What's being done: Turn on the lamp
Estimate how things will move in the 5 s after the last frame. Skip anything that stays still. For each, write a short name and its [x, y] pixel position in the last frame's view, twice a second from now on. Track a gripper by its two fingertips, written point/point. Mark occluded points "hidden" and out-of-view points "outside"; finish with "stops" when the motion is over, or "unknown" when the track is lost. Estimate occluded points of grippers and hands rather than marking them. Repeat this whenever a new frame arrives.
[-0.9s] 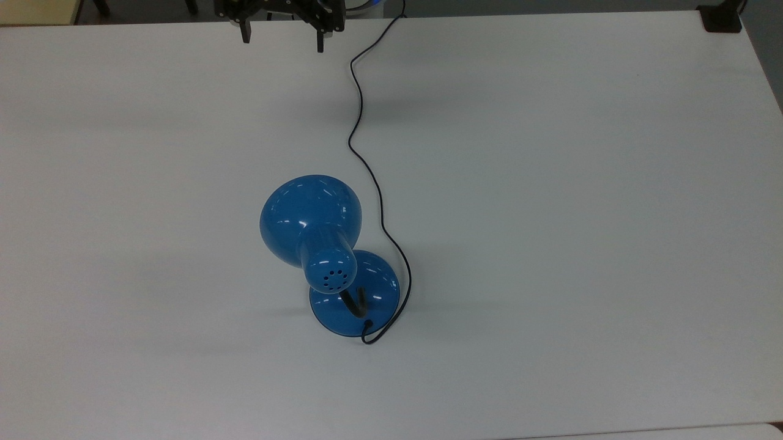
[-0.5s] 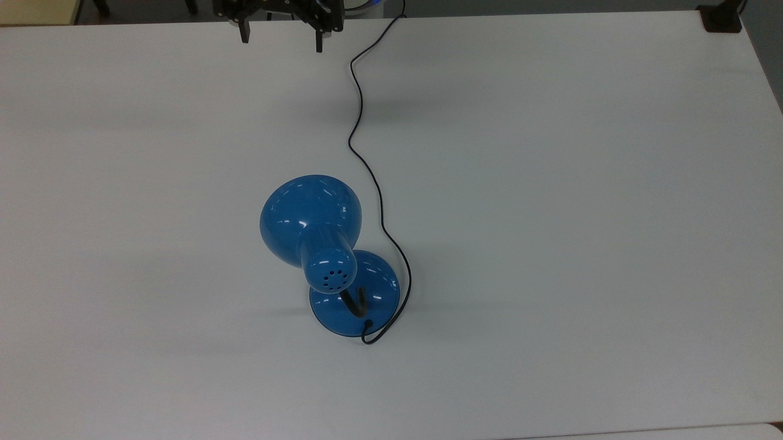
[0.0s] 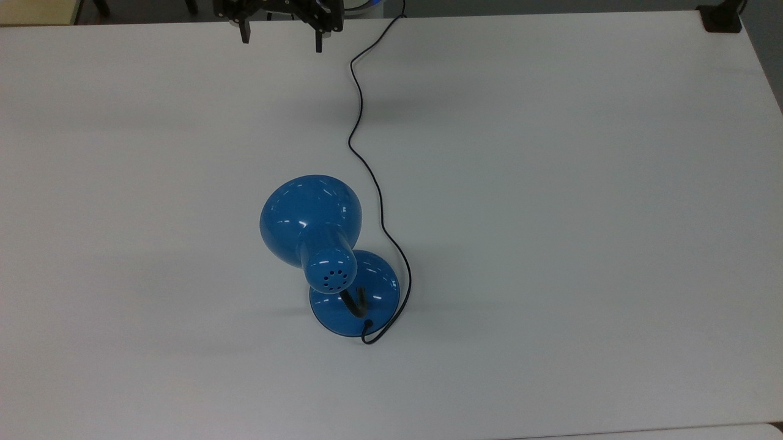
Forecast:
black robot gripper: [246, 42]/[318, 51] [266, 51]/[291, 54] [276, 53]/[282, 54] [277, 54]/[284, 55] [288, 92]/[294, 94] [298, 164]/[304, 165] [313, 213]/[319, 214] [330, 245]/[336, 246] [340, 258]/[346, 259] [341, 263]/[347, 264] [340, 265]/[346, 266]

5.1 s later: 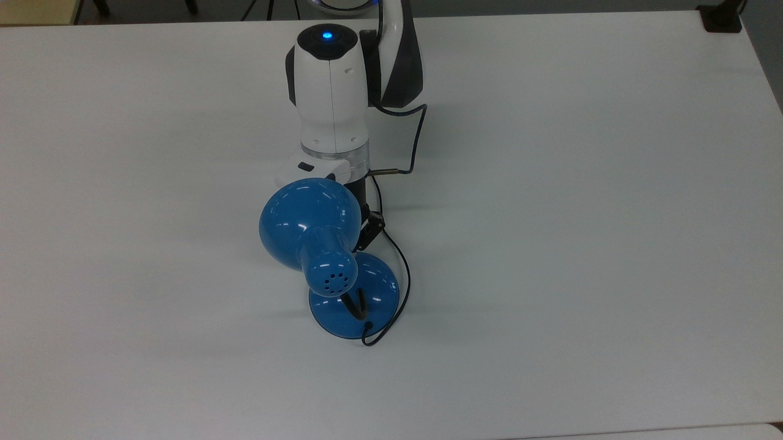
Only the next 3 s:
black robot gripper: [340, 265]/[346, 266] [340, 266]/[346, 268] [339, 262]/[345, 263] [327, 215]/[334, 216] [308, 121]/[316, 121] [292, 69]/[333, 72] [263, 44]/[334, 51]

